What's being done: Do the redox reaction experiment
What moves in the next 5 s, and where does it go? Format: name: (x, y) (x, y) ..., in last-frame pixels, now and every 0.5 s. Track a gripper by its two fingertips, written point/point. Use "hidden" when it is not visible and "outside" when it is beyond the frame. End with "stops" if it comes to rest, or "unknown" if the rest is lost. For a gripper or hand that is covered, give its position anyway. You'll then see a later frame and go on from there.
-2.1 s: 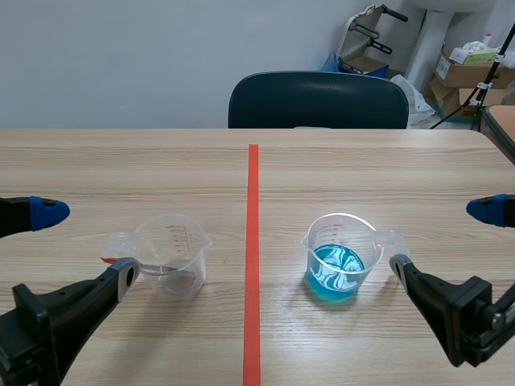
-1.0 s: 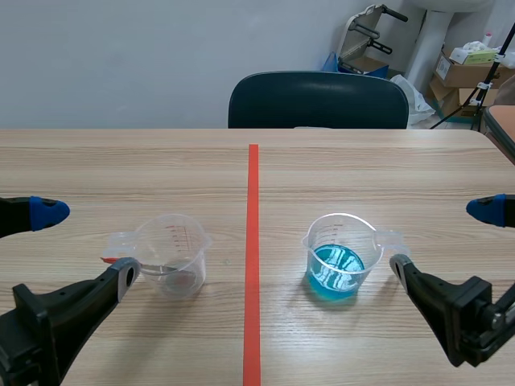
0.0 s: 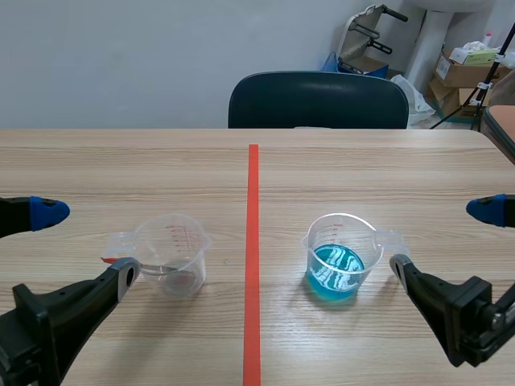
metal strip with red clip: (153, 268) (153, 268) (153, 268) (153, 268) (153, 268) (153, 268) (153, 268) (155, 259) (156, 257) (139, 210) (122, 163)
robot's left gripper: (54, 210)/(119, 252) (54, 210)/(119, 252) (33, 233)/(89, 292) outside/(4, 348) outside outside outside outside stops
robot's right gripper: (405, 258)/(476, 209) (394, 234)/(465, 185) (314, 215)/(377, 159) (218, 242)/(269, 161) (147, 298)/(187, 201) (103, 294)/(143, 196) (112, 267)/(134, 213) (125, 240)/(125, 238) (127, 242)/(127, 239) (119, 189)/(121, 187) (94, 102)/(96, 100)

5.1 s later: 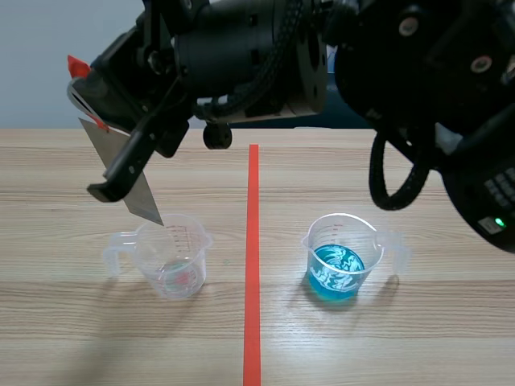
metal strip with red clip: (118, 154) (114, 148) (115, 147) (118, 149) (119, 149) (119, 149) (119, 149) (120, 149) (173, 132) (262, 121) (357, 113)
robot's right gripper: (86, 89)/(88, 88) (84, 62)/(86, 60) (84, 67)/(85, 66) (84, 67)/(86, 66) (84, 67)/(86, 66) (84, 67)/(86, 66) (84, 67)/(86, 66) (84, 67)/(86, 66) (155, 49)/(156, 47) (267, 24)/(268, 23) (356, 39)/(356, 37)

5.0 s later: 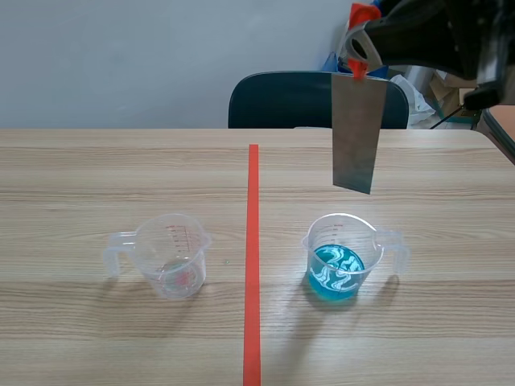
metal strip with red clip: (357, 113) (369, 170) (364, 163) (359, 157) stops
robot's right gripper: (356, 39)/(356, 37) (370, 96)/(371, 95) (365, 85)/(365, 83) stops

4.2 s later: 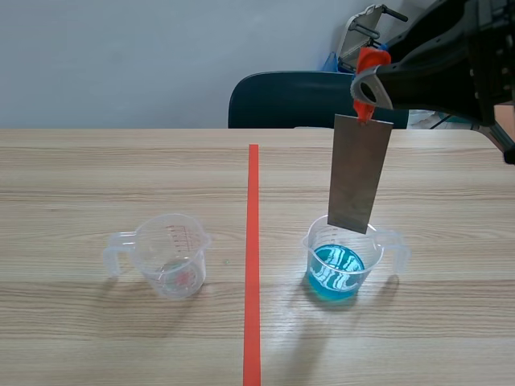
robot's left gripper: outside outside outside (144, 204)/(144, 204) (206, 207)/(206, 207) (226, 194)/(226, 194) (273, 196)/(273, 196) (289, 200)/(289, 200) (288, 198)/(288, 198) (268, 184)/(316, 236) (250, 191)/(297, 257)

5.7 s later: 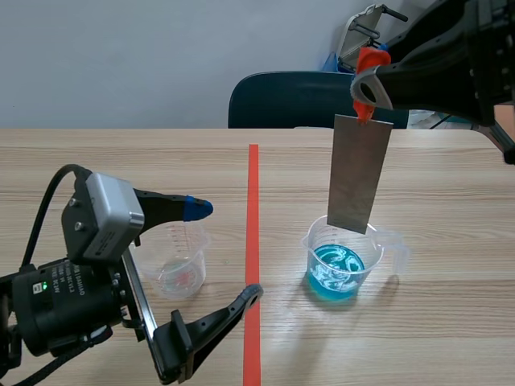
metal strip with red clip: (358, 156) (358, 156) (358, 156) (358, 156) (358, 156) (358, 156) (358, 156) (358, 156) (354, 163) (347, 180) (348, 198)
robot's right gripper: (364, 82)/(364, 80) (364, 82)/(364, 80) (364, 82)/(364, 80) (364, 82)/(364, 80) (364, 82)/(364, 80) (364, 82)/(364, 80) (364, 82)/(364, 80) (364, 82)/(364, 80) (364, 82)/(364, 80) (349, 127)/(349, 125) (350, 148)/(350, 147)

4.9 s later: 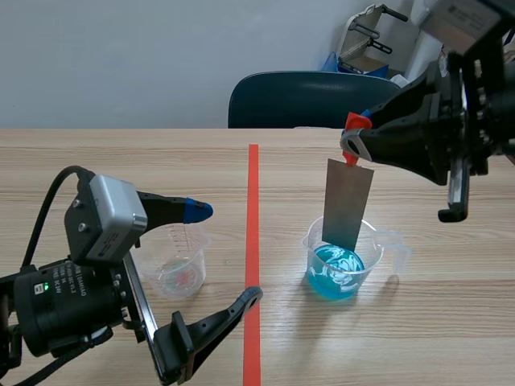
metal strip with red clip: (348, 192) (350, 224) stops
robot's right gripper: (350, 137)/(351, 135) (353, 178)/(354, 177) (352, 184)/(352, 183) stops

